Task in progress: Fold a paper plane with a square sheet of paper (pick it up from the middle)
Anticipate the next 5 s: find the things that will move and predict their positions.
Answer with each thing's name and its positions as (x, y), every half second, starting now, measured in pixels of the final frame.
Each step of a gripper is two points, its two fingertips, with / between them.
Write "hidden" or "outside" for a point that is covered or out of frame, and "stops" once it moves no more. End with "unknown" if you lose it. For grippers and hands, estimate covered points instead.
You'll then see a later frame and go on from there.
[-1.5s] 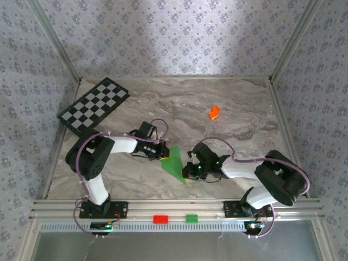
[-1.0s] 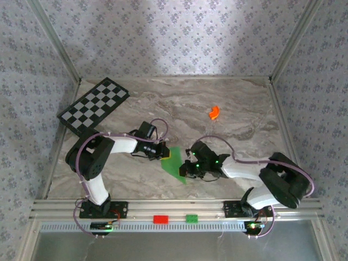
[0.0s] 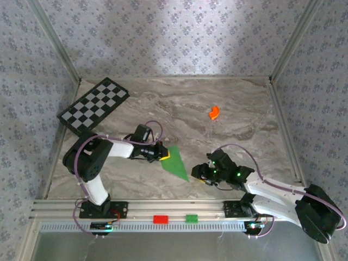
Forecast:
green folded paper: (175, 163) (177, 164) (178, 165) (179, 165) (179, 165) (179, 163) (180, 163) (181, 163) (182, 164) (182, 157) (181, 150)
robot's left gripper: (169, 156)/(169, 156) (169, 156)/(169, 156) (171, 157)/(171, 157) (174, 158)/(174, 158) (174, 157)/(174, 157) (174, 156)/(174, 156) (174, 156)/(174, 156) (177, 158)/(177, 158) (178, 158)/(178, 158) (177, 158)/(177, 158) (160, 143)/(163, 141)
robot's right gripper: (191, 174)/(197, 177) (189, 177)/(194, 181) (188, 178)/(194, 182) (188, 177)/(194, 181) (192, 175)/(197, 178) (192, 178)/(197, 182) (193, 179)/(198, 183) (192, 178)/(198, 183) (191, 175)/(196, 178) (193, 176)/(194, 176) (191, 161)/(191, 161)

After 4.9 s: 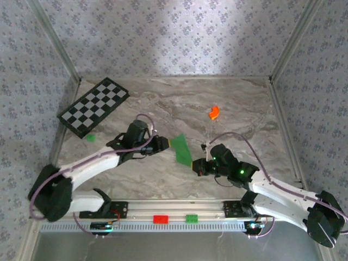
green folded paper: (182, 150) (180, 150) (179, 151) (178, 152) (178, 153) (176, 155) (175, 156) (175, 156) (175, 156) (175, 158) (175, 161)
robot's left gripper: (166, 146)/(169, 144) (135, 149)/(139, 147) (127, 152)/(131, 149) (128, 153)/(132, 150) (133, 156)/(136, 153) (138, 155)/(140, 153) (152, 154)/(152, 154) (167, 148)/(168, 148) (169, 149)/(169, 149) (170, 151)/(170, 151) (171, 153)/(172, 153)
robot's right gripper: (192, 165)/(192, 165) (193, 152)/(194, 152) (196, 155)/(196, 155) (177, 163)/(185, 159) (179, 158)/(181, 158) (175, 161)/(176, 162) (173, 154)/(176, 156) (186, 152)/(191, 155) (184, 156)/(190, 159) (180, 156)/(185, 159) (180, 151)/(184, 154)

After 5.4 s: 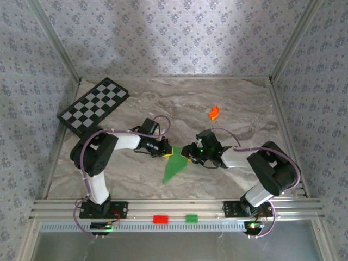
robot's left gripper: (172, 154)/(172, 154) (172, 154)/(173, 153) (166, 151)/(171, 150) (166, 169)/(173, 174) (167, 167)/(174, 172) (169, 168)/(172, 171) (169, 168)/(171, 170) (169, 169)/(169, 169) (169, 168)/(169, 168) (171, 169)/(173, 170) (173, 170)/(174, 170)
robot's right gripper: (181, 153)/(185, 156) (184, 156)/(184, 156) (186, 154)/(186, 154) (185, 153)/(185, 153) (184, 152)/(184, 152) (184, 151)/(184, 152) (184, 151)/(184, 152) (184, 151)/(184, 152) (200, 149)/(205, 154) (207, 158)/(213, 164) (205, 158)/(211, 163)

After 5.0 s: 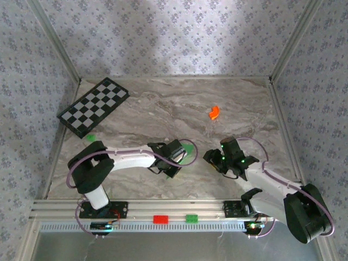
green folded paper: (181, 157) (181, 156) (183, 156) (182, 154) (181, 154) (180, 153) (179, 153) (178, 152) (176, 152) stops
robot's right gripper: (205, 158)/(211, 163) (196, 159)/(200, 161) (187, 157)/(188, 157) (184, 155)/(184, 155) (180, 154)/(181, 154) (180, 154)/(180, 154) (179, 154)/(180, 154) (179, 152)/(180, 153) (175, 152)/(176, 152) stops

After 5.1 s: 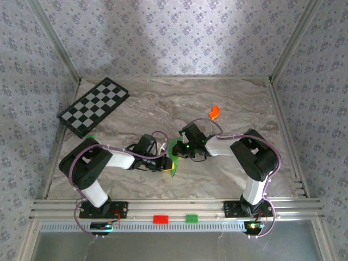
robot's left gripper: (173, 168)/(174, 167) (173, 172)/(173, 172) (168, 174)/(171, 174) (167, 162)/(167, 162) (176, 163)/(176, 163) (178, 168)/(178, 168) (178, 171)/(178, 171) (177, 163)/(177, 163) (178, 165)/(178, 165) (179, 170)/(179, 169) (181, 172)/(181, 172)

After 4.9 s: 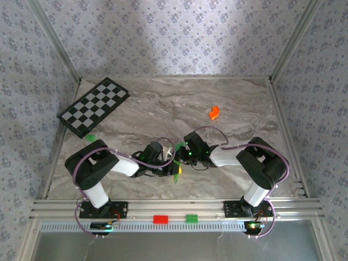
robot's left gripper: (181, 172)/(181, 172) (179, 178)/(179, 178) (176, 187)/(176, 187) (165, 168)/(165, 167) (173, 166)/(173, 166) (174, 170)/(174, 170) (174, 173)/(174, 173) stops
robot's right gripper: (176, 158)/(177, 158) (176, 158)/(177, 158) (176, 158)/(177, 158) (175, 158)/(176, 159) (175, 159)/(176, 160) (175, 159)/(176, 160) (181, 153)/(183, 154) (177, 157)/(178, 157) (184, 153)/(184, 153) (193, 145)/(194, 146) (183, 156)/(183, 156)

